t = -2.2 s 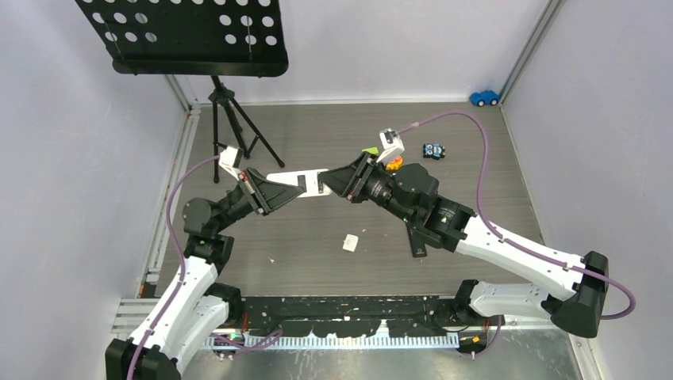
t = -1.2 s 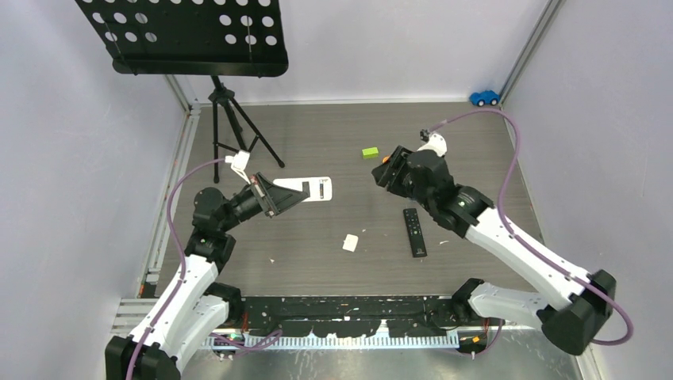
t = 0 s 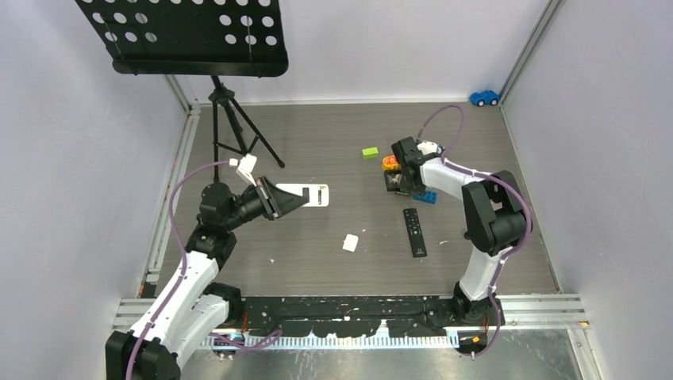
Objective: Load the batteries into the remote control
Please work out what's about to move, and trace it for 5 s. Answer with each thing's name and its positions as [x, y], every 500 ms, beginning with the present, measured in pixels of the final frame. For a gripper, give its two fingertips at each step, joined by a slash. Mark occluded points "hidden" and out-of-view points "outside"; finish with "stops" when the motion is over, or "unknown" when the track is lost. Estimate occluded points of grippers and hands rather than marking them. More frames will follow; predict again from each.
white remote control: [302, 195] [302, 195] [302, 195] [303, 192] [303, 192] [303, 192] [303, 192] [303, 192] [303, 194] [304, 201] [303, 212]
small dark battery: [395, 180] hidden hidden hidden hidden hidden hidden hidden hidden hidden [340, 200]
robot's left gripper: [304, 199]/[306, 198] [304, 199]/[306, 198] [304, 198]/[306, 197] [305, 196]/[306, 195] [305, 196]/[307, 196] [305, 196]/[307, 196] [305, 196]/[307, 196] [305, 196]/[306, 196] [305, 197]/[306, 197] [306, 205]/[307, 205] [305, 216]/[306, 214]
robot's right gripper: [411, 191]/[415, 192] [404, 194]/[409, 195] [396, 192]/[412, 191] [398, 205]/[413, 200] [395, 202]/[407, 197] [392, 196]/[410, 190] [391, 193]/[404, 189] [388, 200]/[403, 195] [397, 204]/[401, 203] [382, 208]/[384, 208] [339, 204]/[340, 204]

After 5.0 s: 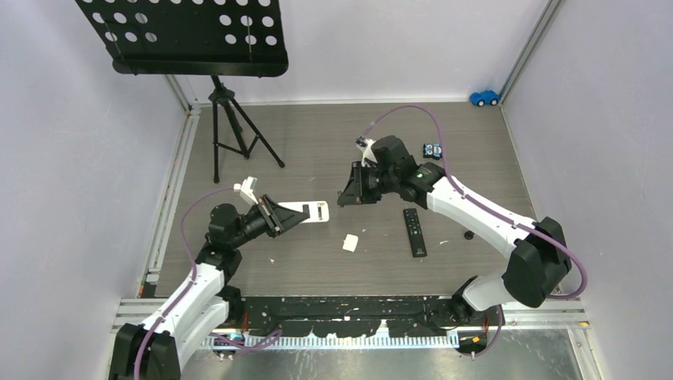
white remote control: [303, 212] [303, 211] [302, 211] [303, 211] [304, 211] [304, 212] [300, 210] [325, 205] [347, 208] hidden hidden
small dark battery: [341, 199] [322, 209] [321, 210] [321, 210] [322, 210] [322, 211] [317, 212] [337, 212] hidden hidden hidden
robot's left gripper: [305, 216]/[306, 214] [304, 214]/[305, 213] [304, 214]/[305, 213] [305, 214]/[305, 212] [305, 214]/[305, 212] [305, 216]/[306, 213] [301, 215]/[304, 213] [328, 210]/[333, 210] [340, 210]/[344, 211] [344, 205]/[349, 207] [312, 197]/[317, 198]
robot's right gripper: [340, 203]/[342, 202] [324, 213]/[326, 213] [324, 216]/[329, 216] [322, 210]/[325, 210] [318, 205]/[326, 205] [319, 206]/[326, 206] [333, 215]/[337, 215] [356, 229]/[368, 231] [366, 222]/[378, 229] [373, 223]/[383, 231] [376, 219]/[385, 222]

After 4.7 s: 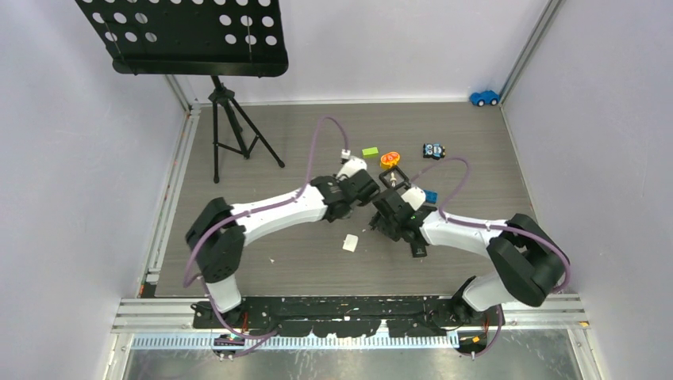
white remote control: hidden hidden [327, 203] [351, 206] [353, 205] [353, 205] [353, 197] [352, 191] stops
small dark battery: hidden hidden [341, 210] [366, 213] [369, 211] [369, 211] [370, 199] [370, 190] [370, 186] hidden hidden
robot's left gripper: [331, 203]/[335, 205] [308, 201]/[313, 201] [330, 208]/[334, 208] [352, 208]/[354, 207] [353, 209]/[356, 207] [354, 210]/[356, 208] [352, 206]/[353, 203] [352, 190]/[352, 187] stops
robot's right gripper: [374, 222]/[384, 229] [382, 219]/[384, 220] [376, 218]/[377, 218] [371, 212]/[372, 213] [372, 215]/[375, 215] [370, 211]/[382, 214] [375, 193]/[390, 205] [374, 187]/[382, 201] [372, 182]/[379, 196] [370, 185]/[374, 194] [368, 185]/[370, 190]

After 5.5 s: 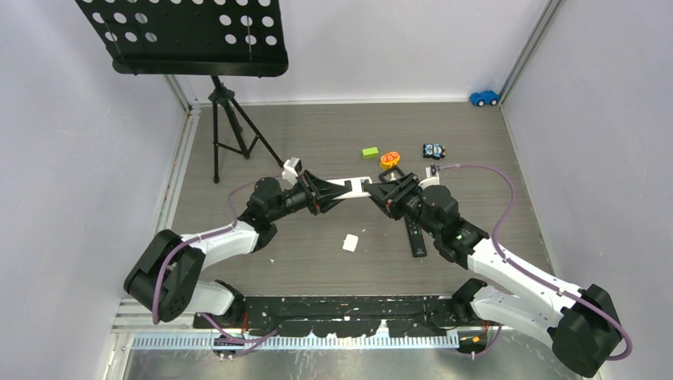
white remote control: [347, 189] [346, 194] [344, 200] [342, 201] [324, 195] [302, 203] [302, 204] [302, 204] [302, 204] [302, 205] [310, 213]
small dark battery: hidden [364, 197] [362, 207] [360, 208] [340, 200] [318, 208] hidden hidden hidden hidden hidden
robot's left gripper: [349, 193]/[349, 189] [347, 200]/[348, 198] [345, 207]/[346, 206] [345, 208]/[346, 207] [325, 200]/[326, 198] [303, 208]/[306, 207] [303, 209]/[306, 207] [303, 209]/[306, 207] [303, 210]/[306, 208] stops
robot's right gripper: [367, 185]/[369, 191] [362, 195]/[373, 202] [364, 204]/[369, 205] [364, 208]/[367, 208] [362, 211]/[376, 208] [345, 244]/[364, 228] [350, 253]/[361, 231] [348, 253]/[356, 235] [352, 252]/[358, 237] [349, 247]/[354, 236] [355, 249]/[360, 236]

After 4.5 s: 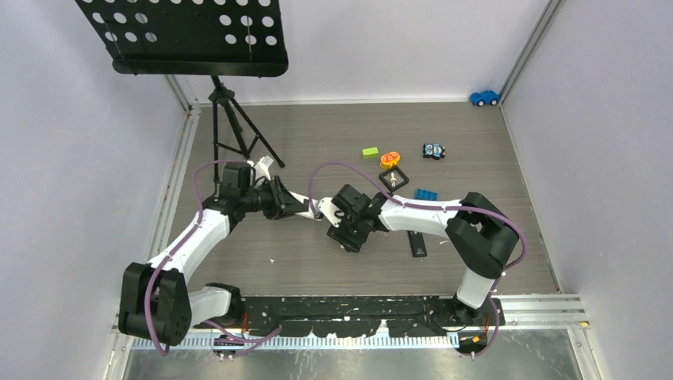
white remote control: [302, 205] [311, 214] [318, 222] [322, 226] [323, 229] stops
small dark battery: hidden [328, 225] hidden [336, 237] hidden hidden hidden hidden hidden hidden hidden
robot's left gripper: [303, 210]/[306, 208] [305, 215]/[307, 214] [319, 227]/[322, 225] [322, 230]/[324, 229] [323, 233]/[326, 232] [323, 233]/[326, 232] [322, 232]/[325, 231] [322, 232]/[324, 230] [322, 233]/[325, 231] [325, 237]/[328, 236] [326, 237]/[328, 236]

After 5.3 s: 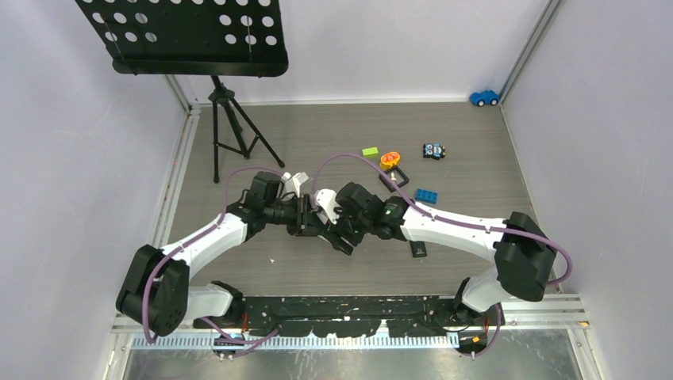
white remote control: [325, 231] [325, 216] [328, 202] [325, 196] [320, 188] [330, 203] [330, 208] [339, 200] [365, 193] [373, 196] [367, 209]
white battery cover: hidden [340, 224] [345, 206] [343, 201] [339, 189] [349, 208] [349, 214] [357, 206] hidden hidden hidden
robot's left gripper: [327, 234]/[330, 233] [326, 222]/[328, 220] [327, 207]/[329, 205] [325, 202]/[326, 200] [323, 195]/[324, 193] [330, 209]/[330, 209] [329, 214]/[329, 214] [326, 211]/[328, 213] [293, 205]/[314, 204] [281, 210]/[305, 207] [271, 206]/[298, 204]
robot's right gripper: [336, 246]/[345, 227] [336, 230]/[355, 209] [348, 203]/[364, 206] [345, 199]/[347, 201] [336, 188]/[338, 190] [347, 213]/[352, 207] [345, 218]/[347, 213] [338, 210]/[339, 209] [373, 193]/[378, 192] [376, 211]/[381, 208] [363, 229]/[368, 222]

